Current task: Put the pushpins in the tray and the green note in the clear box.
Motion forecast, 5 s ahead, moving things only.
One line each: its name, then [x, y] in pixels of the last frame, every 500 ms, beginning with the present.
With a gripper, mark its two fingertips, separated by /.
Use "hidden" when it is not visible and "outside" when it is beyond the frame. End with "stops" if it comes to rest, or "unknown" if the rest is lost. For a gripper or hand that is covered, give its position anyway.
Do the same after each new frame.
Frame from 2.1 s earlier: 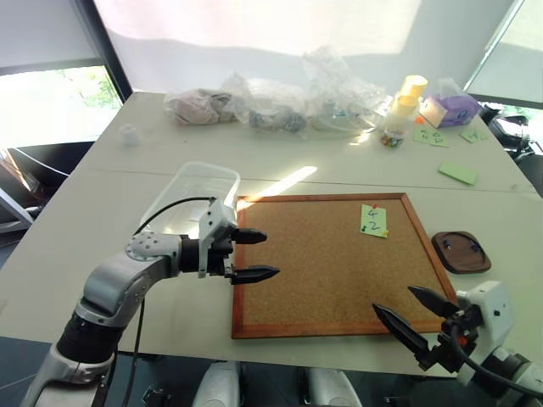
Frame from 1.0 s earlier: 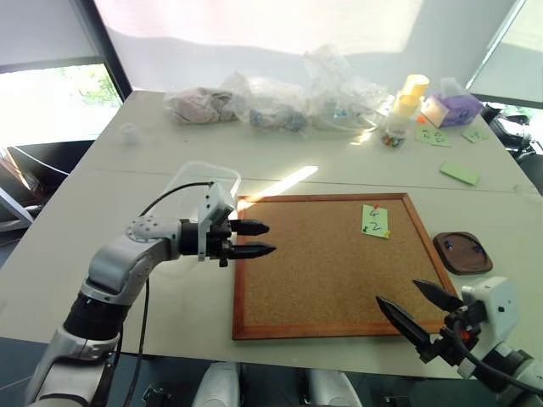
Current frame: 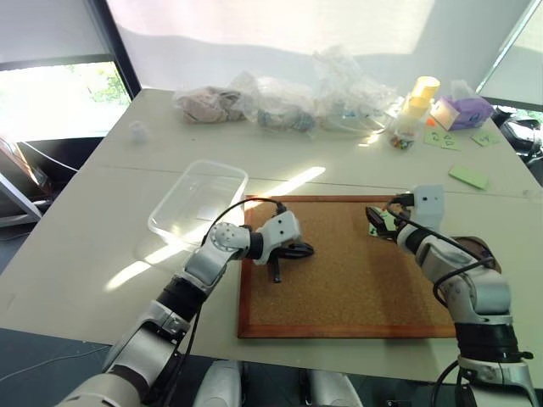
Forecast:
red pushpin: [383, 208] [382, 208] [380, 205] [395, 200] [437, 213] [450, 246] [448, 246] [446, 248] [444, 251] hidden hidden
right gripper: [367, 207]/[394, 199] [378, 208]/[385, 205] [379, 205]/[384, 203] [393, 200]/[397, 198] [434, 212]/[439, 210] [447, 245]/[452, 242] [445, 244]/[450, 242] [445, 243]/[451, 240] [446, 242]/[459, 238] [437, 250]/[465, 243] [438, 247]/[465, 242]

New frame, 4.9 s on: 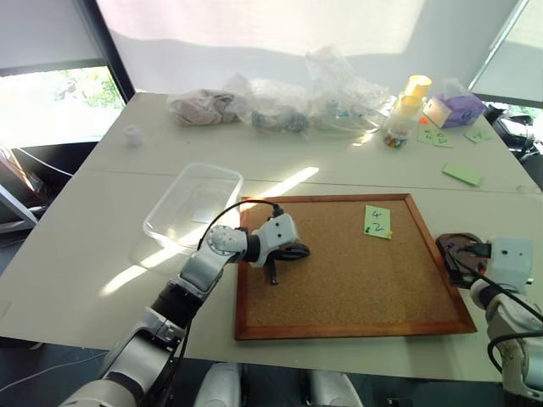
yellow pushpin: [390, 234] [390, 234] [390, 234] [390, 234] [398, 227] [429, 223] [474, 242] [466, 240] stops
right gripper: [445, 250]/[470, 243] [414, 234]/[446, 236] [373, 226]/[407, 229] [385, 230]/[395, 231] [395, 224]/[401, 224] [427, 222]/[432, 220] [472, 241]/[477, 238] [452, 237]/[469, 237] [434, 226]/[472, 233] [366, 226]/[401, 224] [359, 227]/[376, 226]

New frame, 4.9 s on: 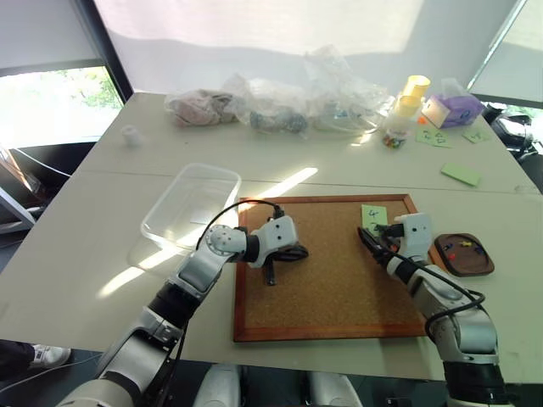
green pushpin: [366, 229] [366, 229] [368, 229] [384, 212] [381, 208] [377, 202] [368, 203] [372, 199] [421, 182] [459, 231] [463, 245]
green note marked 4 2: [375, 221] [375, 221] [377, 221] [395, 204] [392, 198] [387, 188] [379, 189] [372, 190] [365, 194] [371, 214] [371, 222]
left gripper: [309, 254]/[307, 250] [309, 254]/[307, 250] [310, 254]/[308, 250] [305, 254]/[304, 250] [346, 210]/[330, 205] [380, 181]/[369, 178] [390, 176]/[381, 175] [381, 184]/[376, 182] [373, 185]/[369, 182] [382, 205]/[377, 203] [383, 214]/[378, 211]
right gripper: [358, 227]/[378, 226] [362, 227]/[369, 226] [366, 227]/[371, 226] [382, 210]/[387, 209] [379, 207]/[384, 205] [375, 200]/[380, 198] [366, 202]/[371, 200] [369, 197]/[374, 195] [419, 180]/[424, 179] [457, 229]/[462, 228] [459, 240]/[465, 238]

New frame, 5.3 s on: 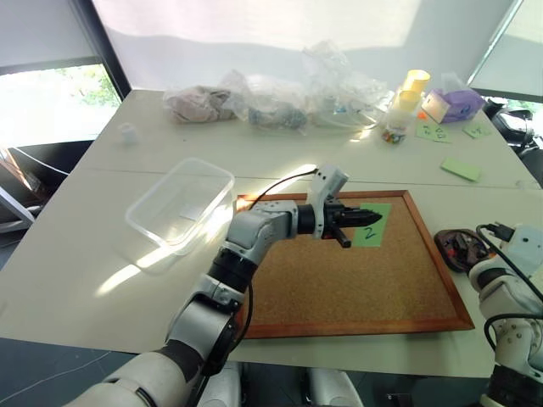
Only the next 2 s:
green note marked 4 2: [371, 225] [342, 183] [255, 146] [191, 196] [200, 214]
left gripper: [383, 216]/[378, 214] [353, 174]/[348, 172] [264, 136]/[260, 134] [202, 185]/[192, 177] [210, 196]/[193, 180]
right gripper: [456, 238]/[463, 236] [423, 224]/[444, 217] [341, 217]/[375, 200] [288, 237]/[315, 211] [296, 236]/[324, 212]

